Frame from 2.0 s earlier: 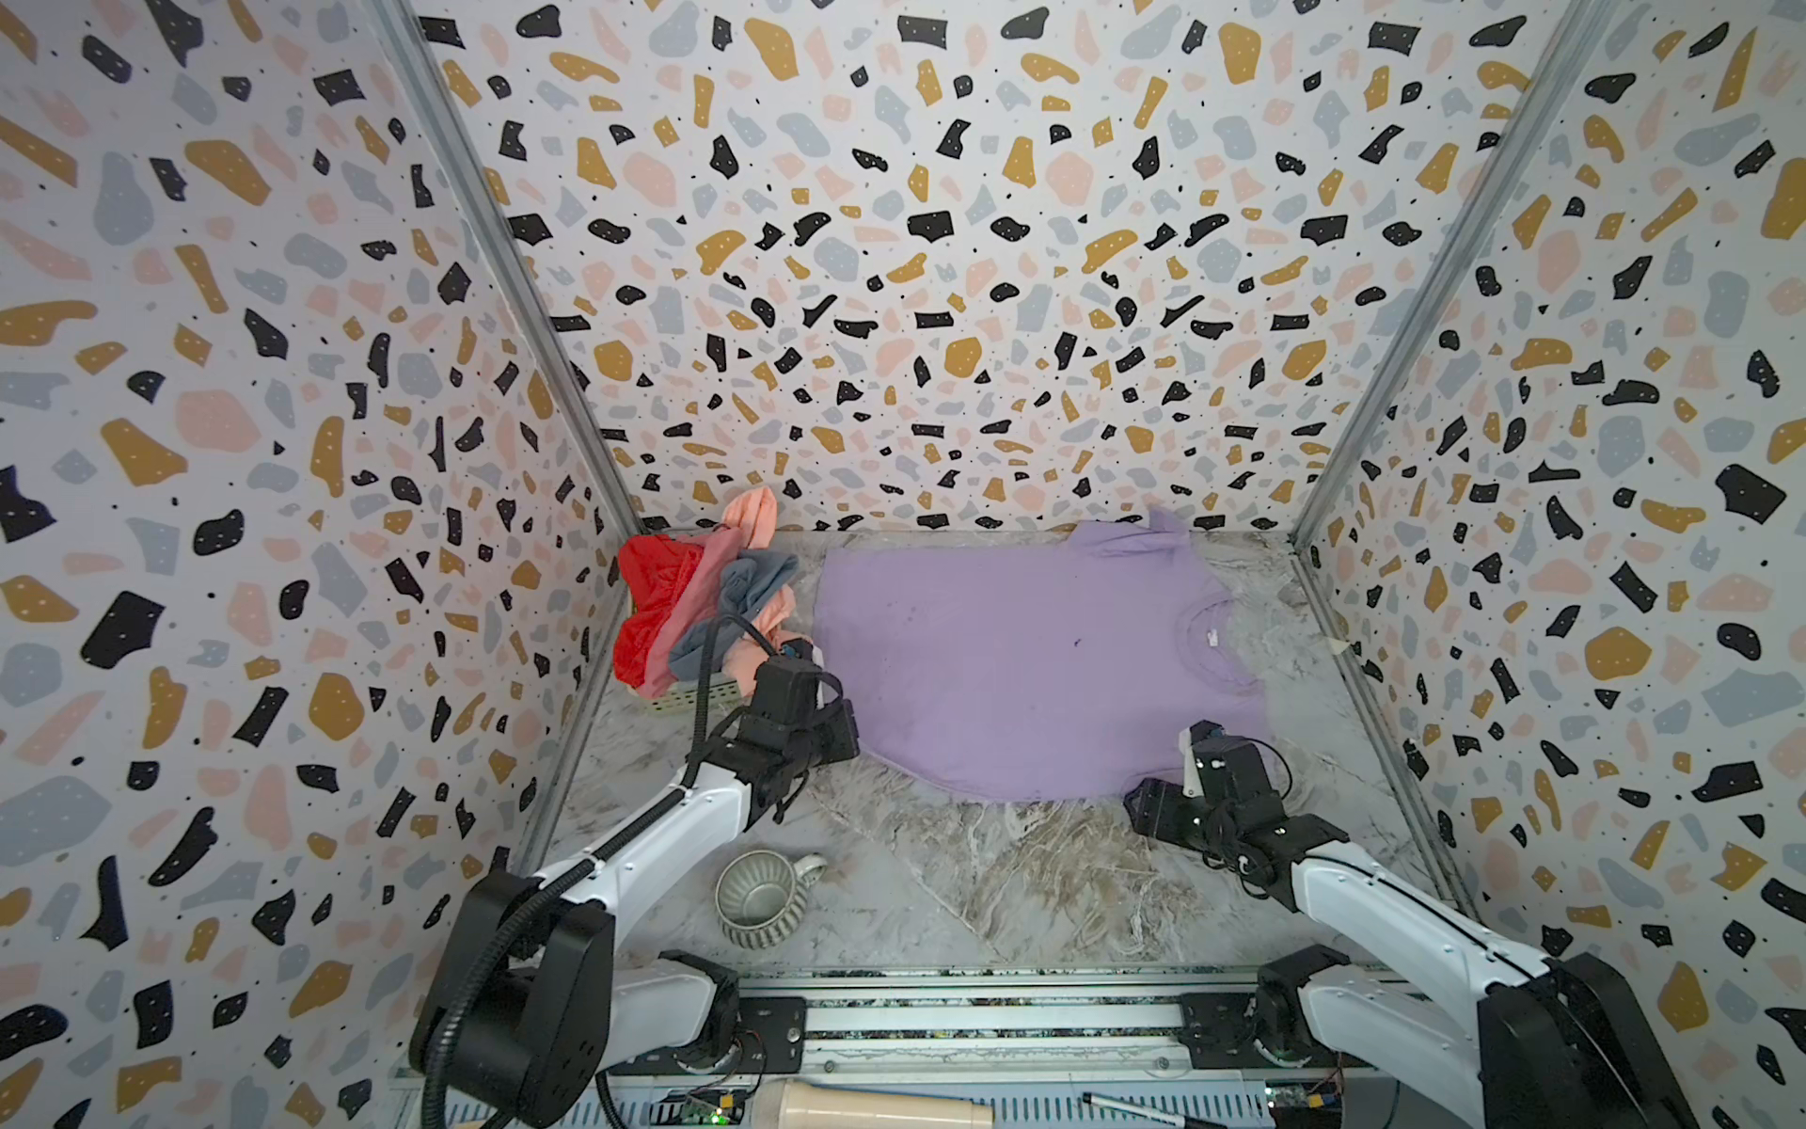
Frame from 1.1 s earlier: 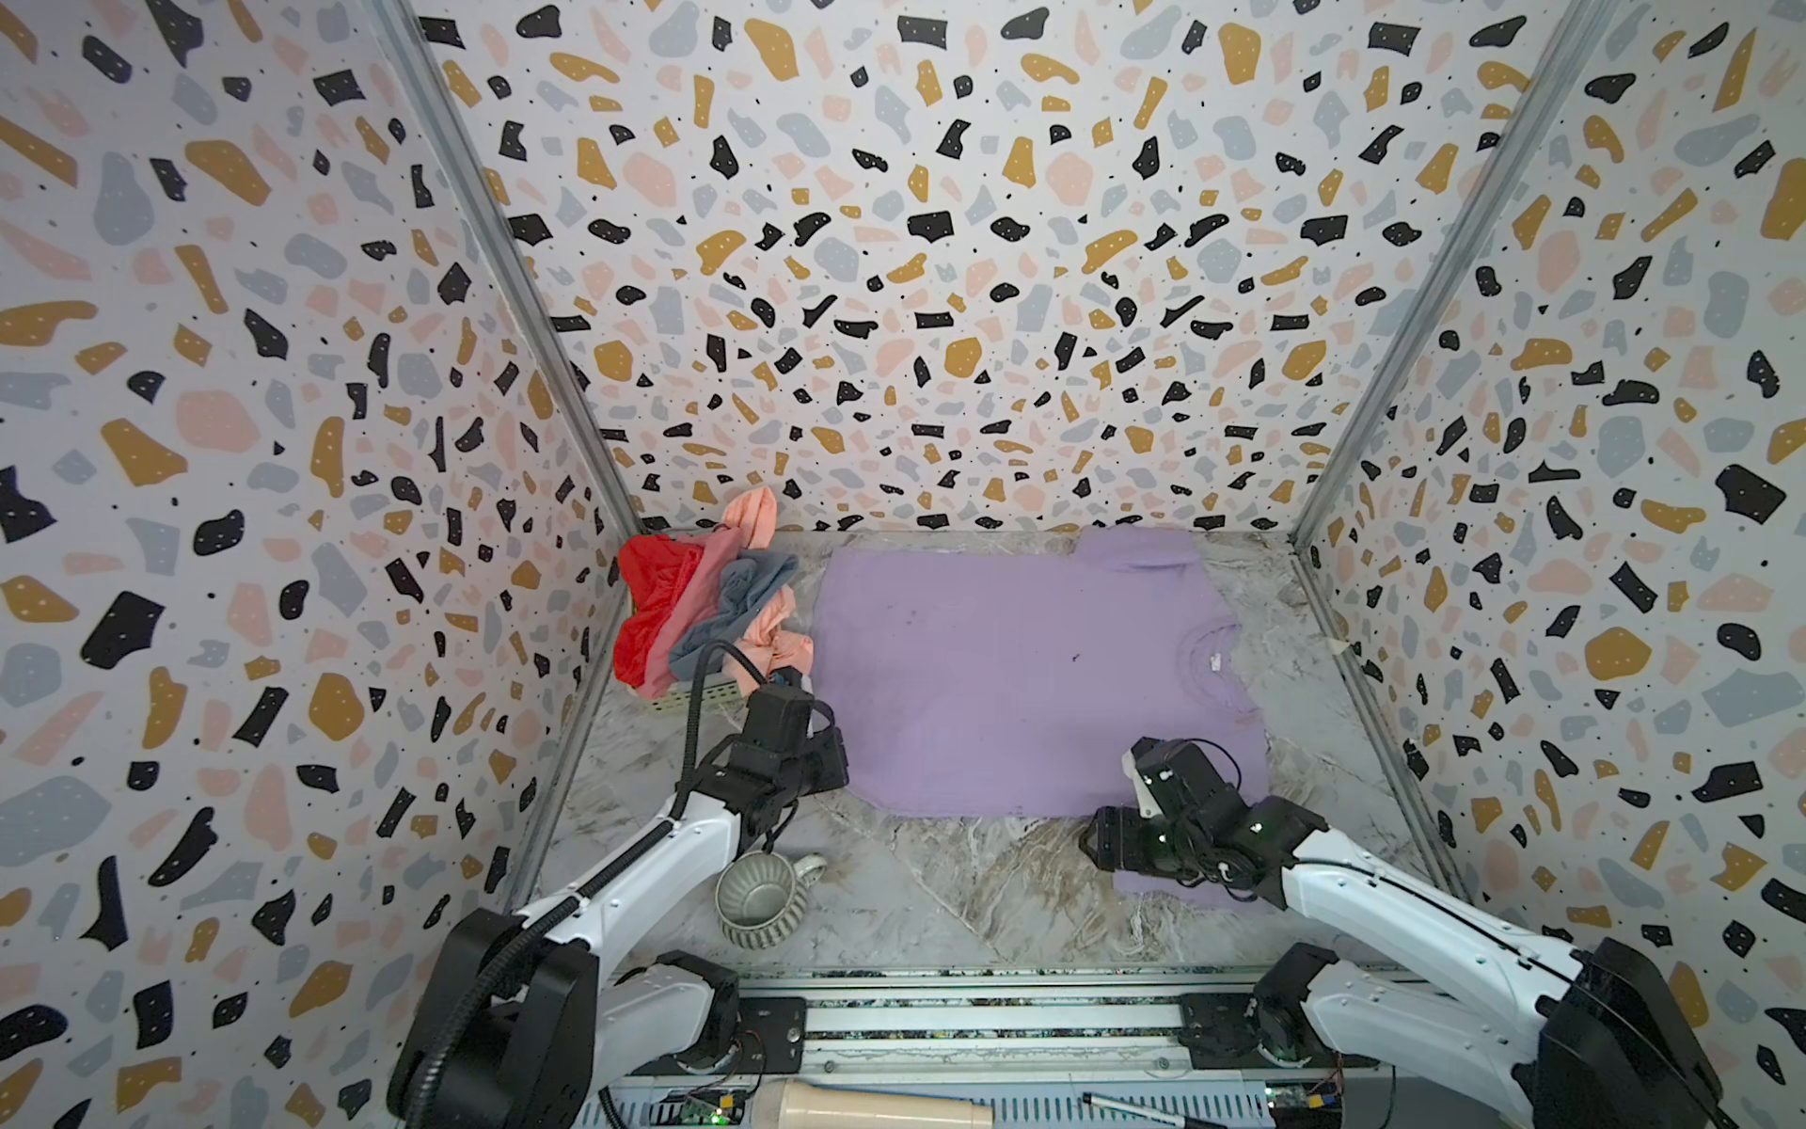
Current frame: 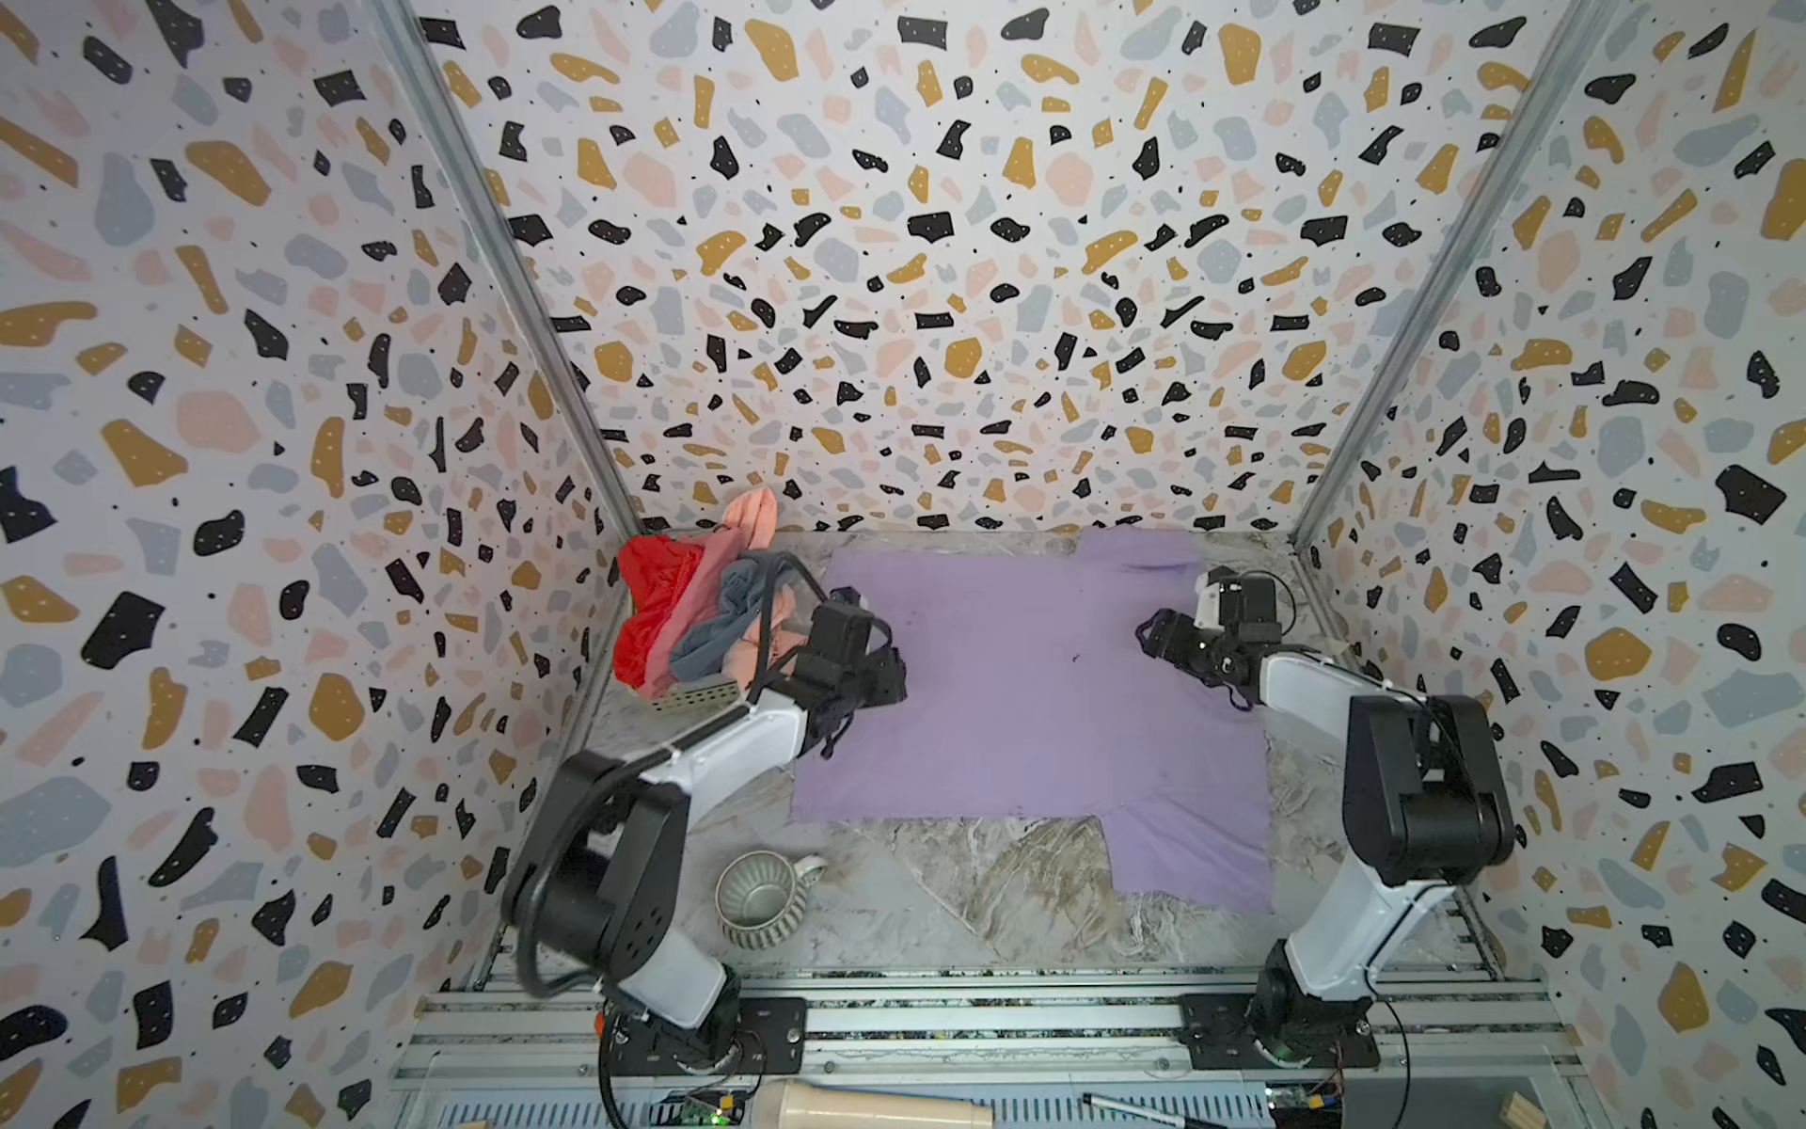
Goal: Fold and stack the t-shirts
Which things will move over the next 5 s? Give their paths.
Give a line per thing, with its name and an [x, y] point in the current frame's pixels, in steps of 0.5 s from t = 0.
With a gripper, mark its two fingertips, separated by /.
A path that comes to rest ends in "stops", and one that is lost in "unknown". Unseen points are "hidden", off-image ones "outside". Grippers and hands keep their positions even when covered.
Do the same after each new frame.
purple t-shirt: [1041, 700] [1041, 700] [1046, 707] [1064, 738] stops
robot's left gripper: [868, 670]/[906, 664] [879, 609]/[918, 601] [872, 627]/[912, 617] [866, 671]/[906, 660] [861, 647]/[904, 639] [847, 596]/[882, 592] [842, 603]/[865, 601] [864, 604]/[864, 604] [871, 604]/[871, 604] [877, 601]/[877, 601] [861, 569]/[862, 569]
robot's right gripper: [1137, 629]/[1173, 648] [1112, 596]/[1143, 613] [1125, 611]/[1155, 629] [1162, 660]/[1196, 682] [1190, 614]/[1227, 635] [1183, 554]/[1220, 569] [1187, 545]/[1223, 558] [1175, 548]/[1208, 560] [1162, 557]/[1181, 560] [1162, 560]/[1162, 560] [1198, 520]/[1198, 520]

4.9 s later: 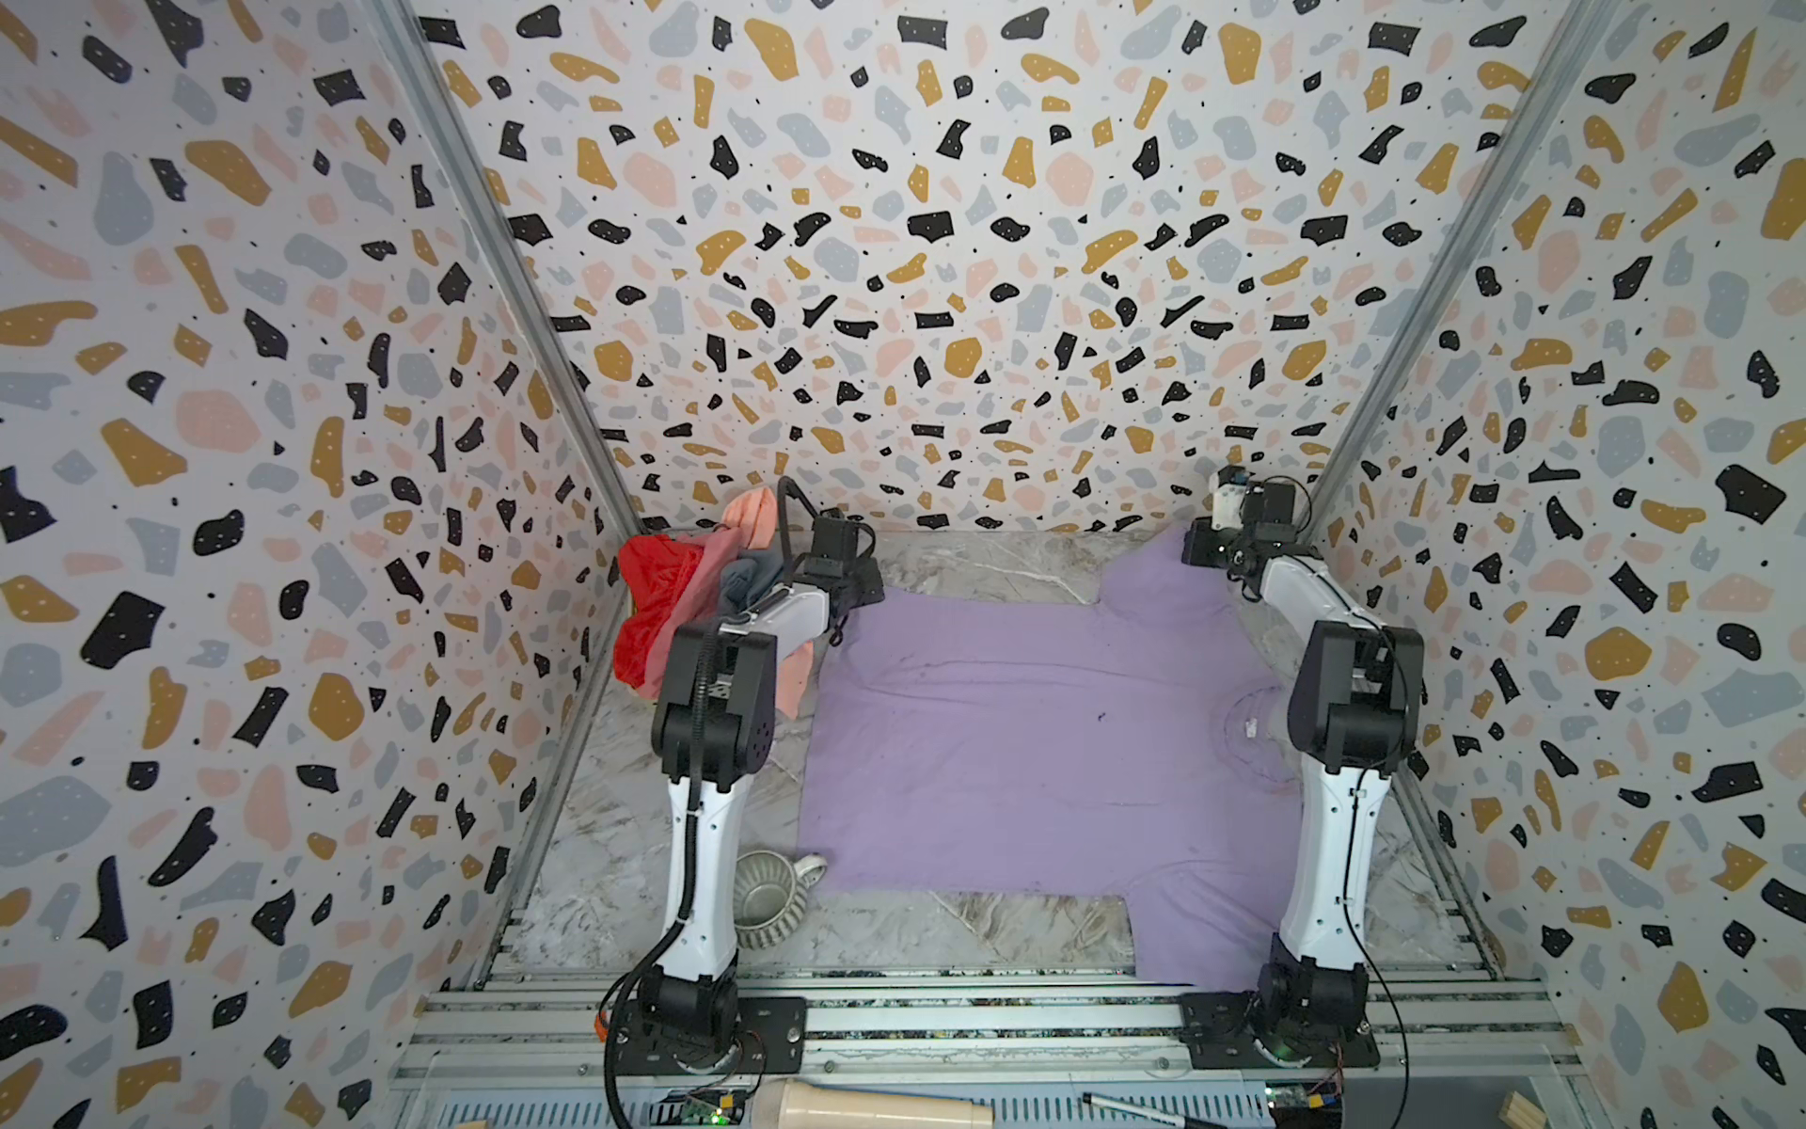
robot's left gripper: [865, 578]/[865, 578] [849, 559]/[849, 559] [829, 613]/[829, 613] [804, 644]/[834, 636] [866, 682]/[893, 677] [879, 654]/[905, 648] stops
robot's right gripper: [1187, 535]/[1187, 535] [1208, 546]/[1208, 546] [1249, 622]/[1250, 622] [1265, 623]/[1308, 643] [1173, 679]/[1203, 693] [1164, 645]/[1188, 658] [1145, 591]/[1175, 601] [1132, 618]/[1158, 623] [1148, 623]/[1148, 623] [1168, 627]/[1168, 627] [1138, 616]/[1167, 618]

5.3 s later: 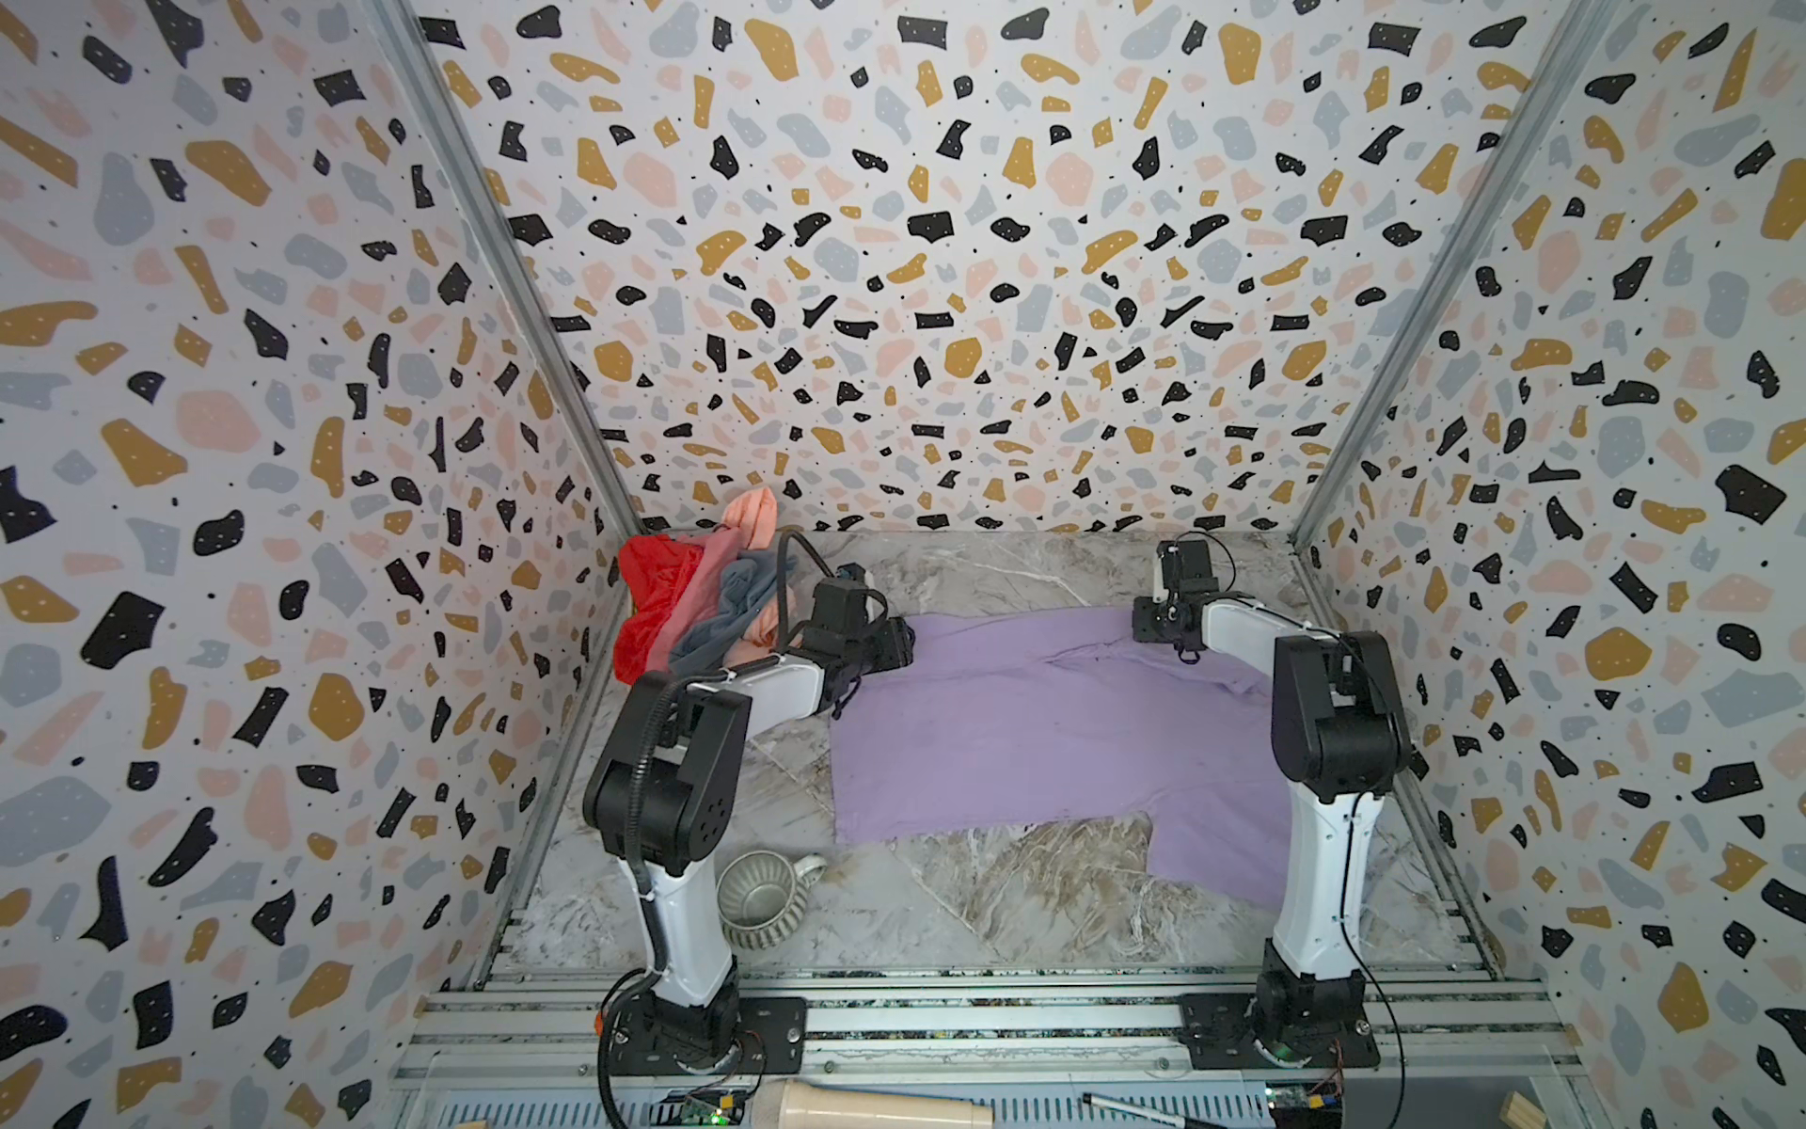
purple t-shirt: [1086, 731] [1086, 731] [1086, 731] [1086, 731] [1086, 731] [1082, 711] [1074, 691] stops
robot's left gripper: [881, 640]/[916, 634] [883, 635]/[918, 629] [882, 641]/[917, 635] [880, 645]/[914, 638] [880, 648]/[915, 641] [880, 629]/[913, 619] [876, 596]/[911, 587] [838, 654]/[881, 646] [816, 766]/[856, 758] [849, 765]/[852, 763] [859, 751]/[859, 751]
robot's right gripper: [1139, 619]/[1165, 621] [1145, 621]/[1155, 621] [1151, 623]/[1152, 623] [1120, 680]/[1150, 683] [1154, 634]/[1196, 643] [1156, 632]/[1189, 643] [1160, 608]/[1190, 620] [1218, 672]/[1260, 693] [1269, 744]/[1318, 782] [1251, 780]/[1294, 821] [1238, 834]/[1273, 868]

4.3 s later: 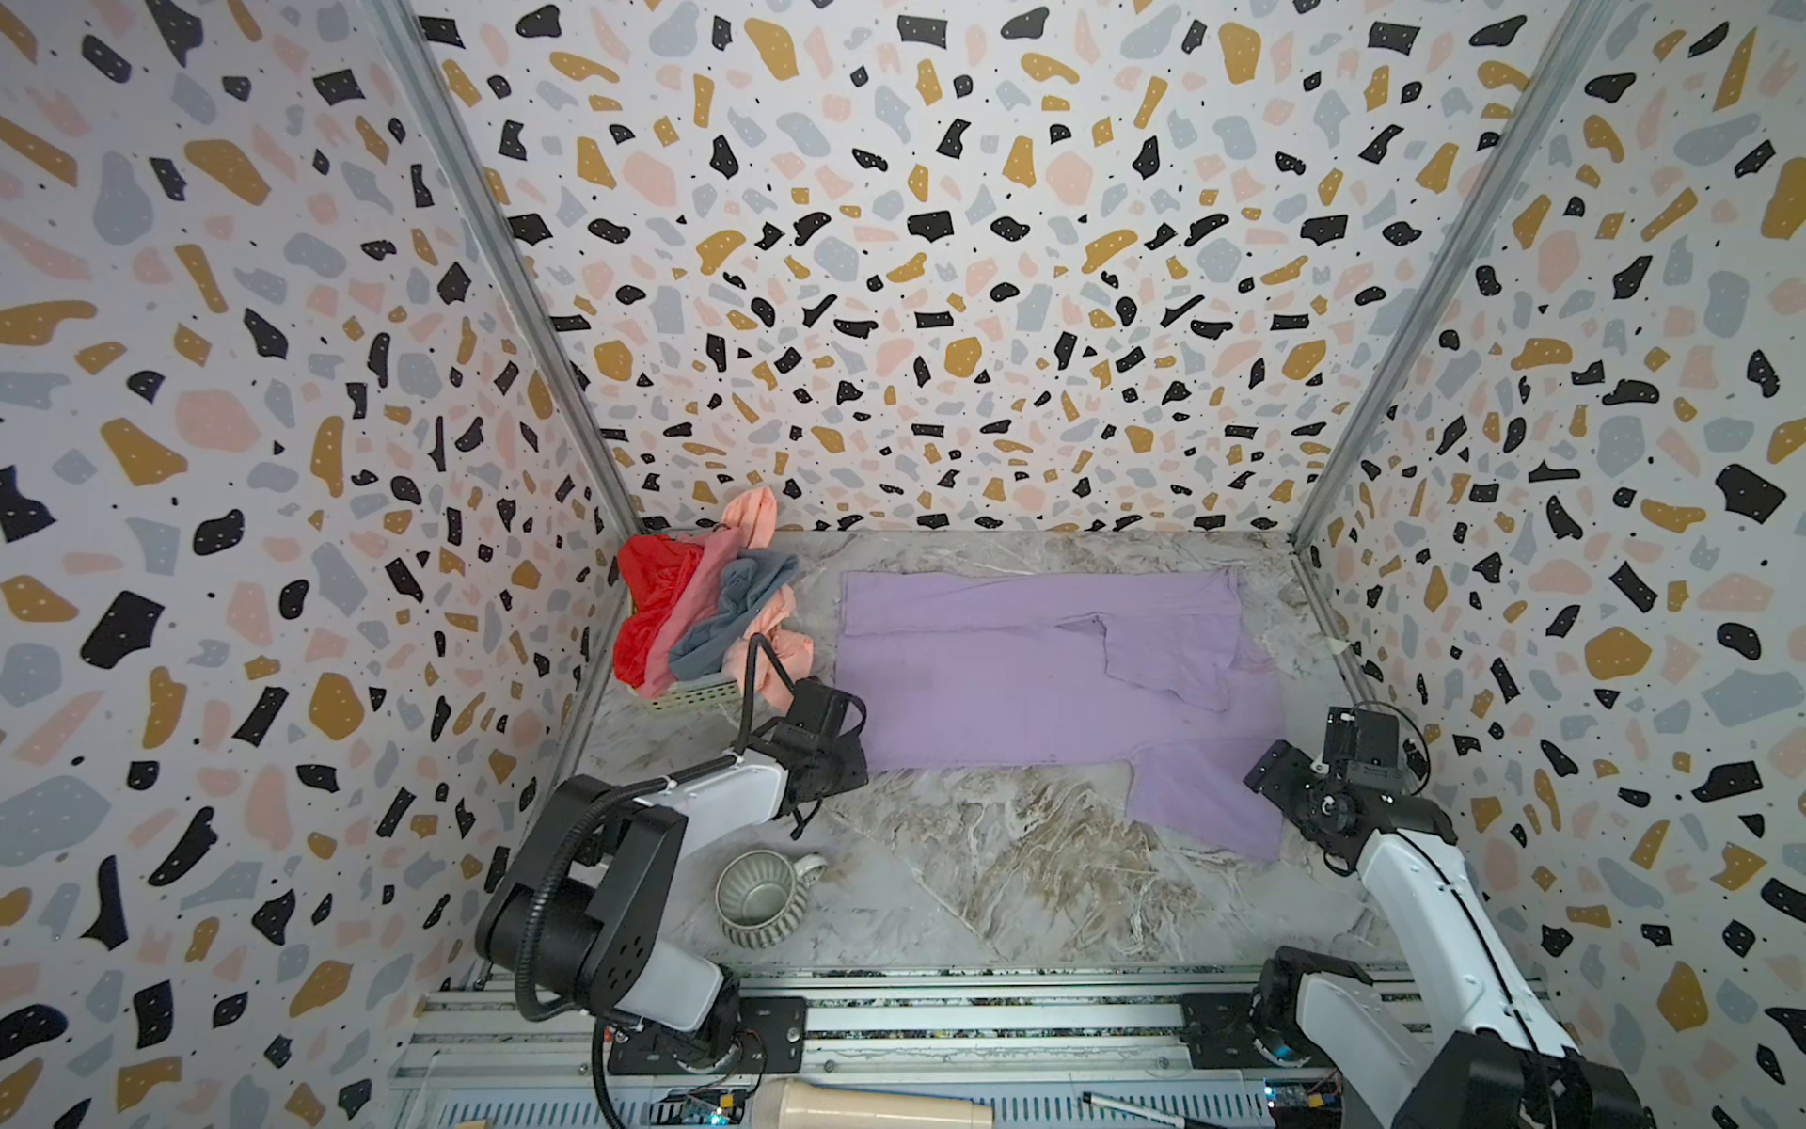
purple t-shirt: [1072, 686] [1072, 686] [1072, 686] [1072, 685] [1063, 666] [1057, 644] [1053, 633] [1049, 628] stops
robot's left gripper: [839, 767]/[858, 762] [857, 756]/[858, 756] [860, 747]/[860, 747] [856, 741]/[856, 741] [855, 720]/[855, 720] [869, 659]/[869, 659] [859, 621]/[859, 621] [846, 627]/[846, 627] [832, 604]/[854, 594] [845, 591]/[877, 578] [894, 617]/[926, 610]
robot's right gripper: [1258, 768]/[1305, 809] [1235, 823]/[1272, 860] [1250, 844]/[1275, 870] [1269, 832]/[1269, 832] [1265, 699]/[1265, 699] [1233, 559]/[1233, 559] [1222, 562]/[1222, 562] [1229, 568]/[1229, 568] [1217, 540]/[1226, 552] [1170, 560]/[1194, 581] [1122, 595]/[1147, 616]

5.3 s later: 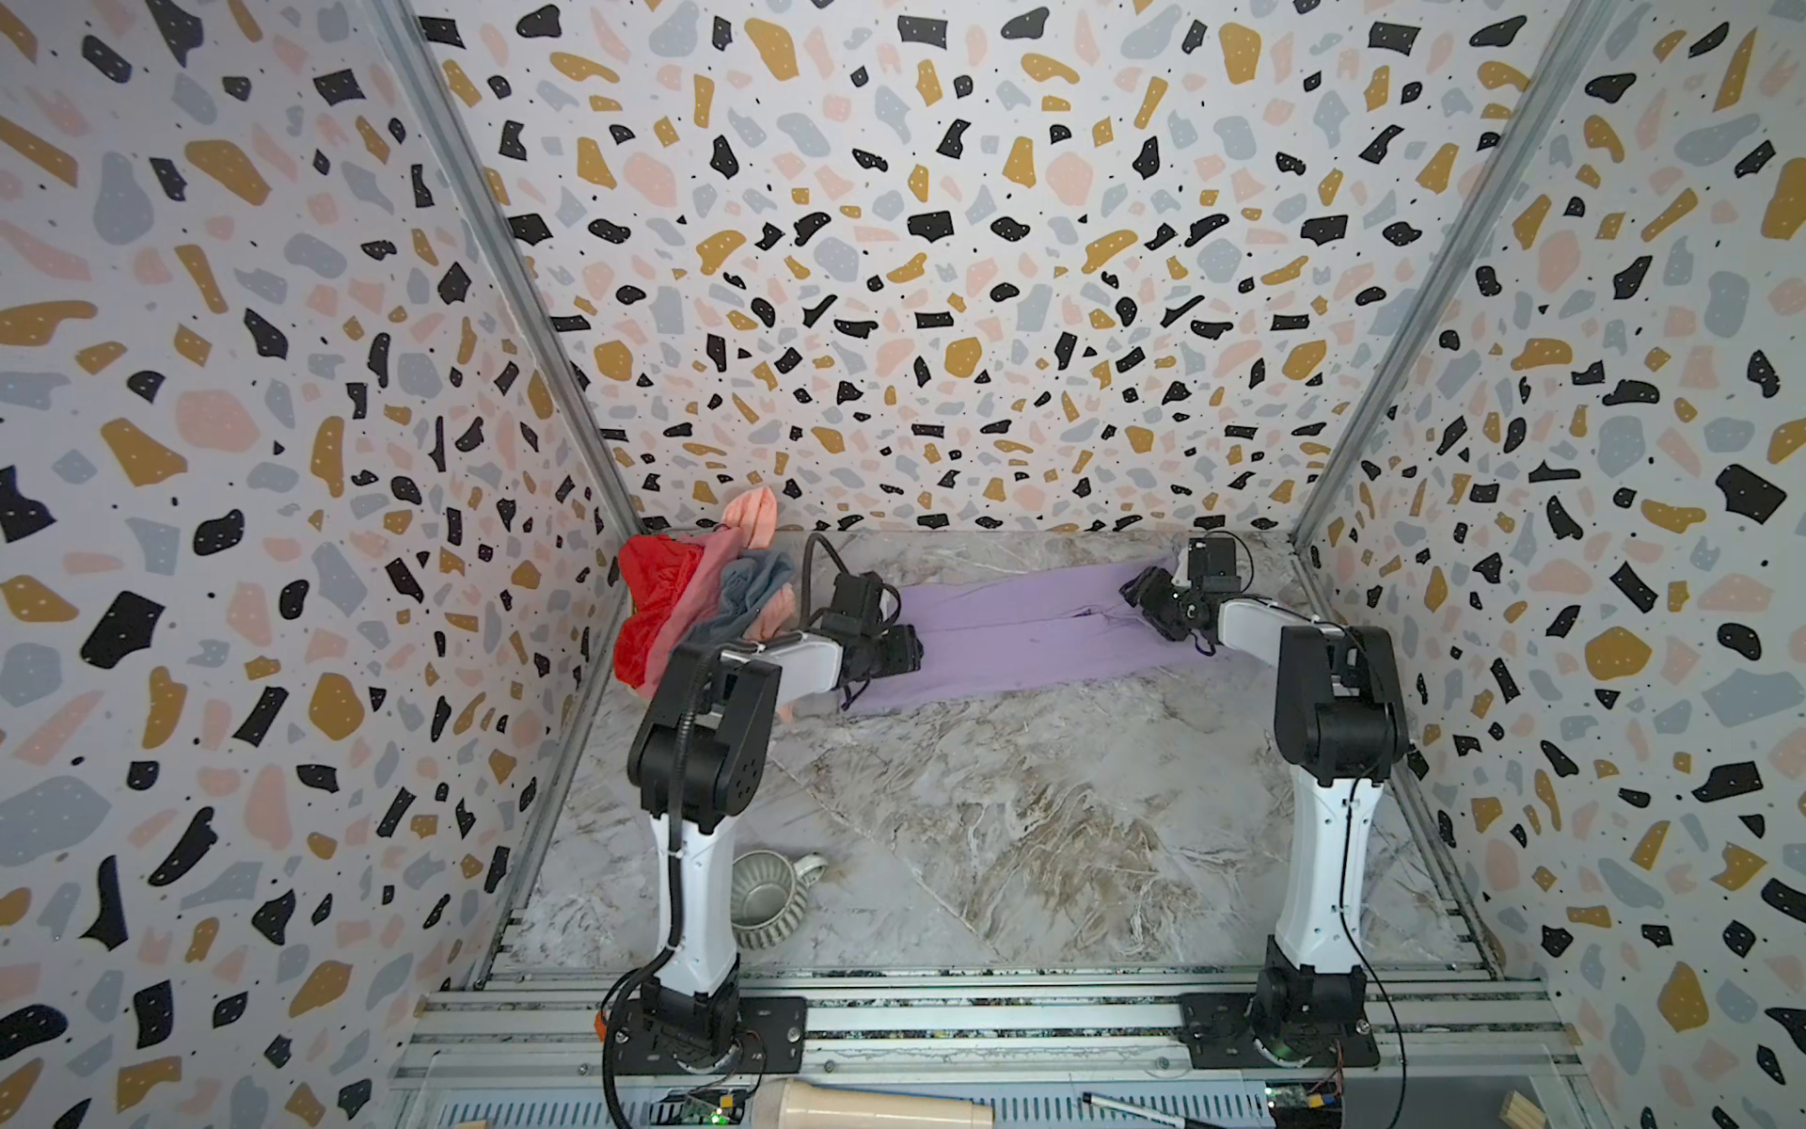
purple t-shirt: [1030, 632] [1030, 700] [1008, 709] [1003, 712] [1013, 715] [1016, 720] [1016, 720] [1016, 720] [1014, 729] [1009, 681] [1007, 651]
robot's left gripper: [893, 658]/[925, 652] [1024, 828]/[1059, 840] [989, 763]/[1030, 772] [941, 787]/[981, 795] [969, 817]/[1006, 826] [952, 806]/[992, 814] [920, 894]/[954, 896] [938, 898]/[956, 899] [954, 912]/[954, 913] [960, 779]/[961, 779] [962, 661]/[962, 661]
robot's right gripper: [1124, 590]/[1146, 612] [1023, 561]/[1042, 573] [1036, 552]/[1057, 561] [1002, 610]/[1027, 618] [993, 605]/[1018, 611] [1057, 653]/[1088, 659] [1096, 836]/[1126, 847] [1085, 898]/[1097, 902] [1084, 897]/[1084, 898] [1066, 748]/[1067, 748] [1056, 653]/[1057, 653]

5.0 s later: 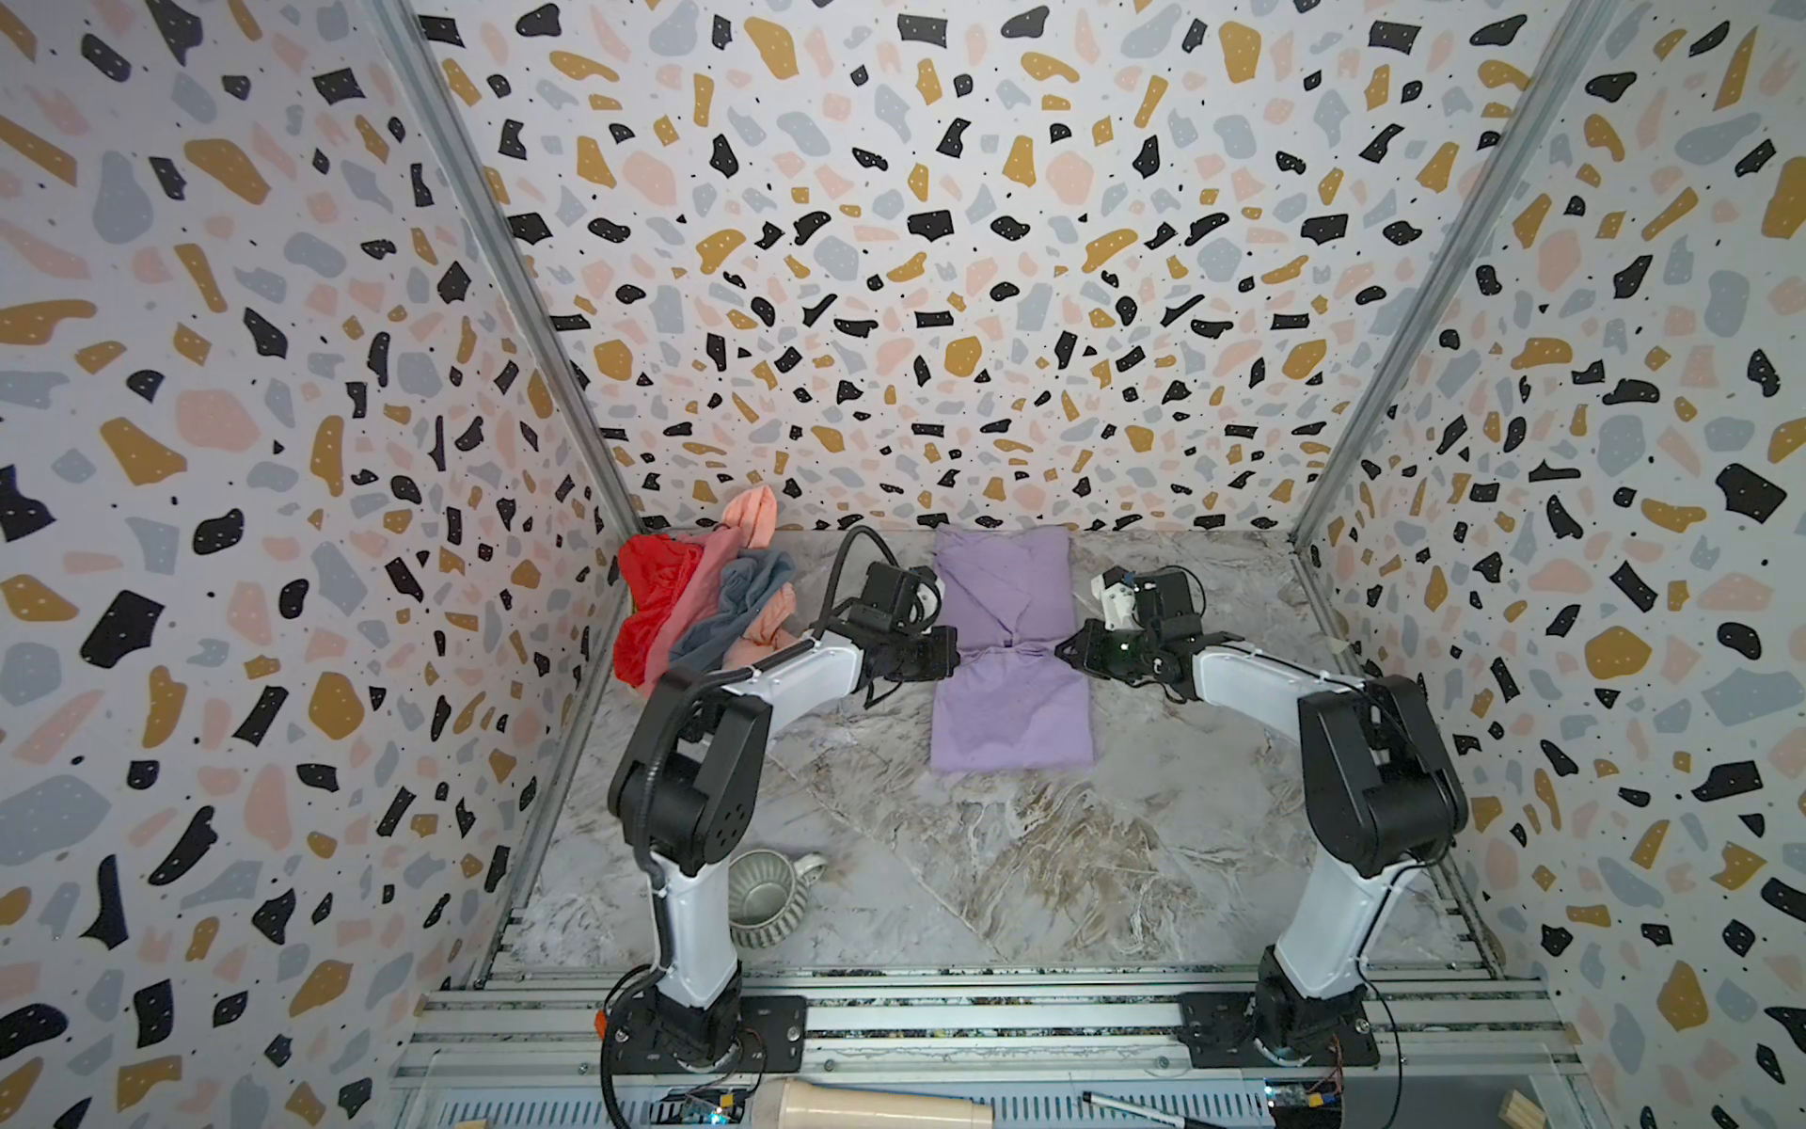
purple t-shirt: [1007, 649] [1007, 638] [1007, 638] [1007, 647] [1005, 666] [1006, 702] [1008, 725] [1009, 685] [1005, 658] stops
robot's left gripper: [962, 659]/[962, 659] [928, 613]/[950, 609] [902, 655]/[933, 648] [918, 766]/[950, 760] [952, 738]/[952, 738] [966, 847]/[966, 847] [982, 758]/[982, 758] [959, 641]/[959, 641] [917, 603]/[931, 595] [928, 597]/[950, 590] [913, 629]/[931, 626]
robot's right gripper: [1056, 651]/[1056, 651] [1063, 613]/[1081, 625] [1081, 669]/[1103, 683] [1069, 749]/[1092, 765] [1057, 739]/[1058, 739] [1074, 826]/[1075, 826] [1057, 760]/[1058, 760] [1053, 636]/[1054, 637] [1048, 578]/[1063, 594] [1031, 598]/[1052, 610] [1000, 674]/[1024, 683]

